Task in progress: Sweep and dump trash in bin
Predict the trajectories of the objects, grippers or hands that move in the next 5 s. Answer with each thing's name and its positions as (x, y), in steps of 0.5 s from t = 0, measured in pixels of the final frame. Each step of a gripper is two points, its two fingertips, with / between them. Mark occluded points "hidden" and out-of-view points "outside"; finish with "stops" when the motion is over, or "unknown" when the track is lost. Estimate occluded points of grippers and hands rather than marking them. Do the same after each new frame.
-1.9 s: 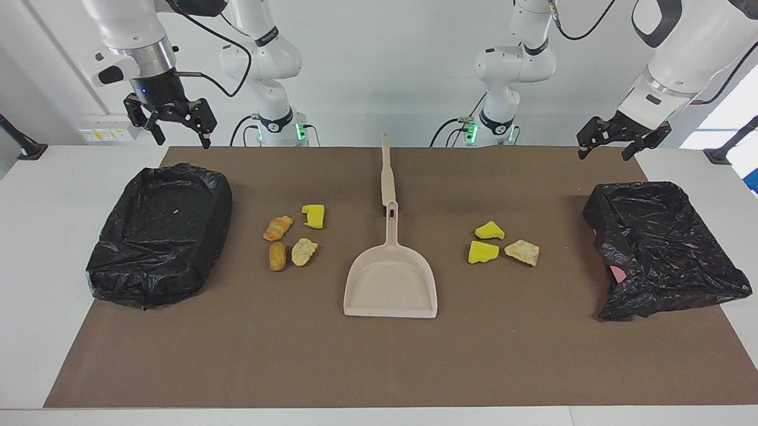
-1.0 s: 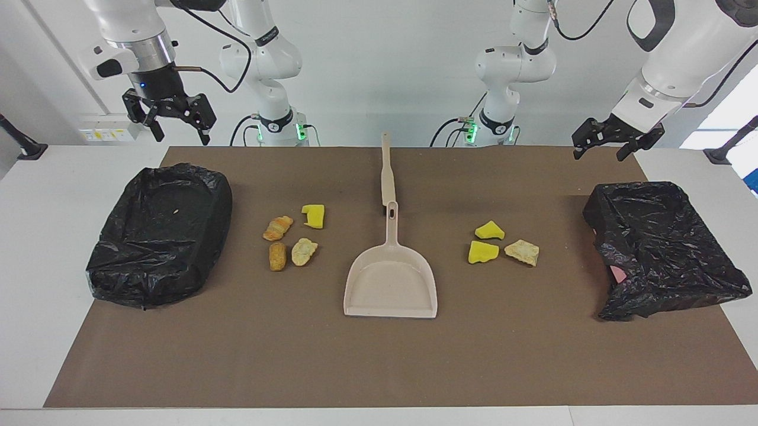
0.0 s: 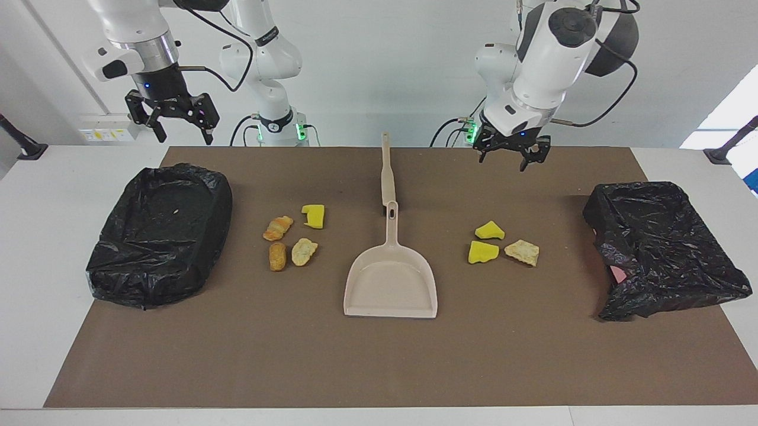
beige hand brush: (387, 174) (387, 174) (387, 174) (387, 174) (387, 174) (386, 181) (423, 194) (479, 211) (536, 228) (572, 238) (565, 242)
robot's left gripper: (481, 161)/(519, 168) (424, 165)/(457, 174) (385, 164)/(414, 172) (372, 156)/(399, 161) (372, 152)/(392, 155) (380, 156)/(388, 157) (412, 163)/(420, 163) (460, 181)/(469, 179) (516, 200)/(525, 199) (557, 209)/(566, 208) (549, 216)/(557, 215)
robot's right gripper: (165, 140)/(209, 143) (207, 163)/(250, 163) (224, 180)/(265, 179) (270, 192)/(309, 191) (287, 200)/(326, 199) (287, 200)/(326, 199) (286, 201)/(325, 200) (300, 201)/(338, 200) (334, 207)/(371, 205) (358, 217)/(394, 216) (375, 225)/(408, 223)

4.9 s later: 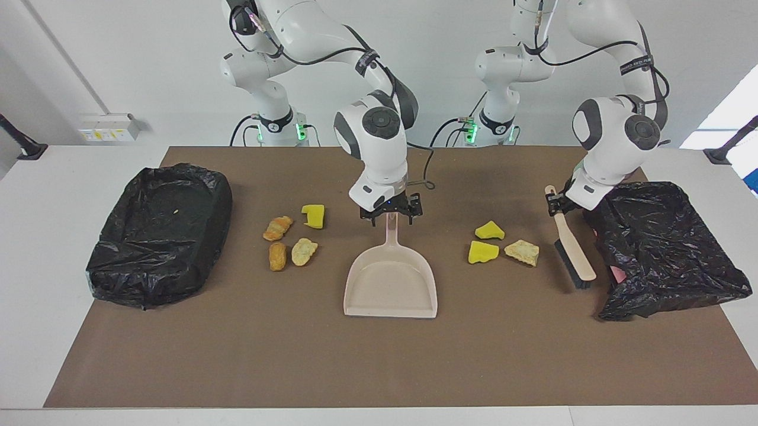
beige hand brush: (571, 241) (543, 242) (527, 243) (546, 243) (545, 243) (509, 237) (470, 231) (440, 228) (459, 208) (455, 180) (443, 178)
beige dustpan: (391, 276) (391, 276) (407, 274) (403, 257) (403, 238) stops
yellow sponge chunk: (483, 252) (480, 252) (467, 251) (464, 251) (464, 251) (444, 245) (420, 241) (400, 247) (396, 247) stops
yellow sponge wedge: (489, 231) (489, 231) (489, 231) (489, 231) (489, 231) (473, 225) (457, 216) (449, 205) stops
pale beige food chunk: (522, 252) (514, 252) (500, 251) (497, 250) (497, 250) (473, 241) (442, 231) (414, 228) stops
robot's left gripper: (552, 214)/(560, 214) (529, 216)/(538, 216) (511, 214)/(520, 215) (530, 215)/(539, 214) (532, 214)/(540, 214) (498, 212)/(507, 212) (449, 201)/(457, 202) (416, 193)/(425, 194) (442, 190)/(449, 187) (431, 163)/(438, 157) (418, 155)/(424, 151)
robot's right gripper: (375, 224)/(408, 222) (378, 228)/(403, 227) (382, 230)/(393, 227) (354, 234)/(359, 225) stops

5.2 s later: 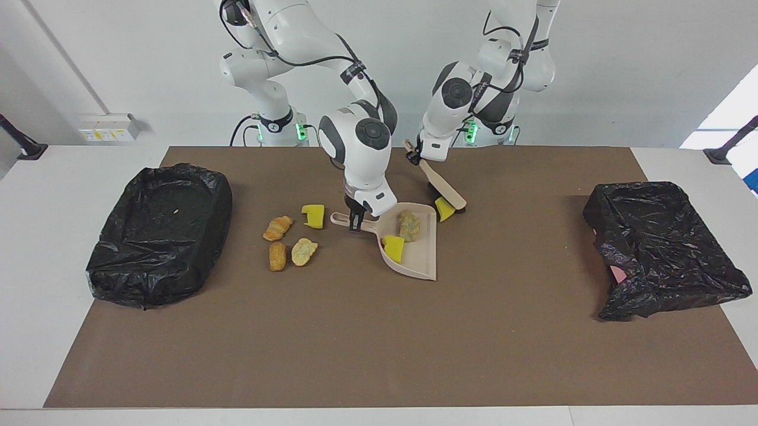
beige hand brush: (438, 180) (445, 211) (424, 214) (434, 219) (443, 217) (422, 198) (411, 188) stops
beige dustpan: (403, 239) (403, 239) (403, 239) (394, 239) (367, 233) (308, 217) (212, 197) (143, 188) (122, 184) (113, 181) (121, 174)
yellow sponge chunk: (393, 247) (393, 247) (390, 244) (383, 247) (356, 243) (292, 224) (196, 204) (140, 198) (140, 199) (146, 195) (158, 199)
yellow sponge wedge: (444, 209) (442, 241) (411, 243) (402, 249) (377, 247) (313, 230) (218, 211) (159, 205) (160, 211) (163, 217) (156, 222)
pale beige food chunk: (410, 226) (410, 226) (403, 222) (394, 223) (369, 218) (312, 201) (223, 182) (165, 179) (170, 193) (182, 207) (181, 208)
robot's left gripper: (414, 163)/(420, 160) (431, 190)/(439, 189) (417, 185)/(425, 187) (427, 192)/(436, 194) (437, 192)/(445, 192) (407, 166)/(415, 165) (399, 163)/(406, 163) (399, 172)/(422, 171) (447, 194)/(478, 195) (529, 200)/(564, 203) (562, 180)/(601, 183)
robot's right gripper: (353, 232)/(355, 223) (353, 232)/(355, 223) (353, 232)/(355, 223) (346, 231)/(348, 222) (317, 224)/(320, 215) (251, 196)/(257, 186) (142, 168)/(150, 159) (63, 162)/(71, 152) (60, 172)/(62, 160) (45, 159)/(45, 146) (65, 157)/(65, 144)

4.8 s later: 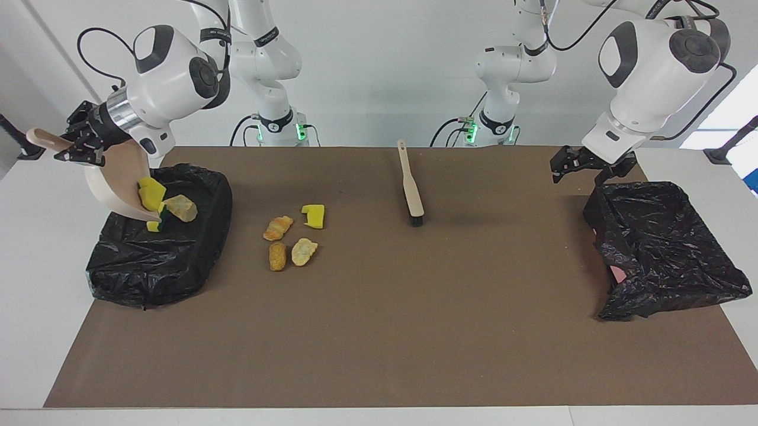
beige dustpan: (117, 178) (131, 169) (192, 170) (262, 197) (333, 251) (386, 293) (414, 312) stops
yellow sponge chunk: (152, 193) (169, 211) (163, 214) stops
yellow sponge wedge: (155, 221) (157, 224) (164, 241) (165, 251) stops
robot's left gripper: (557, 181)/(595, 183) (571, 182)/(609, 183) (571, 183)/(609, 184) (568, 183)/(606, 183) (570, 183)/(607, 183) (569, 179)/(608, 182) (570, 179)/(609, 182) (570, 179)/(608, 182) (564, 180)/(604, 184) (510, 209)/(549, 218) (458, 238)/(494, 248)
robot's right gripper: (59, 157)/(58, 144) (86, 141)/(87, 128) (142, 119)/(149, 110) (228, 142)/(239, 138) (317, 196)/(329, 195) (381, 236)/(393, 236) (408, 259)/(419, 259) (407, 259)/(424, 259) (383, 233)/(419, 235) (382, 169)/(415, 168) (384, 146)/(412, 143)

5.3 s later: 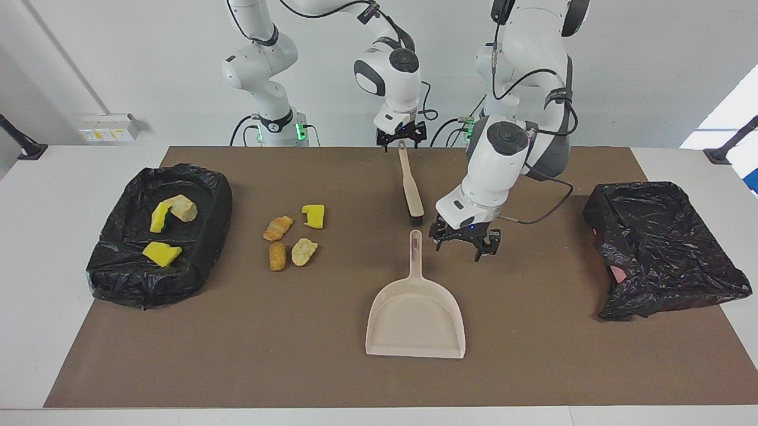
beige hand brush: (411, 187) (411, 187) (409, 186) (397, 184) (369, 185) (320, 204) (262, 222) (280, 224) (317, 222) (352, 216) (367, 206)
beige dustpan: (416, 312) (418, 311) (416, 313) (416, 314) (436, 311) (461, 283) (463, 247) (440, 234) (413, 229) (402, 227) (402, 227)
notched yellow sponge piece: (314, 215) (314, 215) (314, 215) (314, 215) (314, 215) (314, 215) (314, 215) (322, 214) (336, 212) (363, 203) (380, 194)
small toy croissant: (278, 227) (278, 227) (278, 227) (278, 227) (278, 227) (278, 227) (278, 227) (297, 224) (323, 219) (357, 214) (382, 210)
brown bread roll: (277, 256) (277, 256) (277, 256) (277, 256) (277, 256) (277, 256) (277, 256) (304, 251) (339, 244) (376, 237) (402, 237)
pale yellow pastry piece: (304, 251) (304, 251) (304, 251) (304, 251) (304, 251) (304, 251) (304, 251) (325, 245) (353, 236) (384, 225) (401, 222)
robot's left gripper: (440, 248)/(476, 258) (396, 259)/(428, 267) (401, 259)/(425, 262) (408, 261)/(420, 263) (447, 258)/(459, 262) (496, 239)/(507, 247) (514, 220)/(517, 232) (481, 215)/(484, 225) (453, 209)/(456, 218) (442, 209)/(446, 217) (442, 209)/(445, 217)
robot's right gripper: (387, 150)/(415, 147) (391, 160)/(417, 156) (396, 161)/(404, 160) (389, 157)/(397, 156) (361, 152)/(369, 152) (323, 168)/(332, 169) (257, 187)/(266, 189) (263, 193)/(271, 194) (304, 196)/(311, 195) (338, 192)/(346, 190) (355, 177)/(363, 175)

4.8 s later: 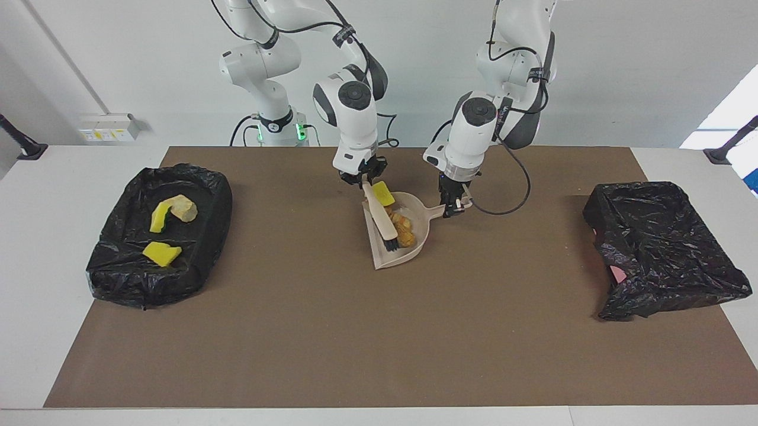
beige hand brush: (379, 212) (344, 194) (347, 201) (368, 213) (366, 200) (371, 184) stops
beige dustpan: (402, 227) (402, 227) (402, 227) (402, 227) (402, 227) (418, 233) (456, 244) (484, 248) (494, 248) (517, 249) (555, 248)
notched yellow sponge piece: (381, 194) (377, 194) (377, 194) (379, 194) (380, 194) (393, 198) (431, 206) (466, 209) (484, 215) (504, 217) (538, 217)
small toy croissant: (384, 211) (379, 210) (379, 209) (381, 210) (381, 211) (394, 216) (432, 222) (459, 223) (473, 229) (495, 231) (532, 232)
brown bread roll: (404, 237) (397, 239) (397, 239) (397, 239) (397, 239) (412, 247) (453, 260) (490, 265) (505, 267) (530, 268) (570, 267)
pale yellow pastry piece: (402, 222) (399, 222) (399, 222) (399, 222) (400, 222) (413, 230) (452, 240) (484, 242) (501, 247) (525, 247) (564, 246)
robot's left gripper: (442, 209)/(445, 217) (442, 209)/(445, 217) (443, 209)/(446, 218) (443, 209)/(446, 218) (443, 209)/(447, 218) (459, 217)/(462, 226) (505, 230)/(510, 240) (528, 225)/(534, 236) (531, 223)/(537, 233) (555, 223)/(562, 234) (630, 213)/(639, 223)
robot's right gripper: (361, 187)/(369, 185) (331, 160)/(340, 159) (339, 168)/(347, 168) (366, 181)/(374, 179) (361, 168)/(370, 167) (364, 149)/(372, 148) (371, 149)/(379, 149) (371, 145)/(379, 145) (368, 151)/(378, 151) (357, 160)/(386, 159) (337, 175)/(369, 177)

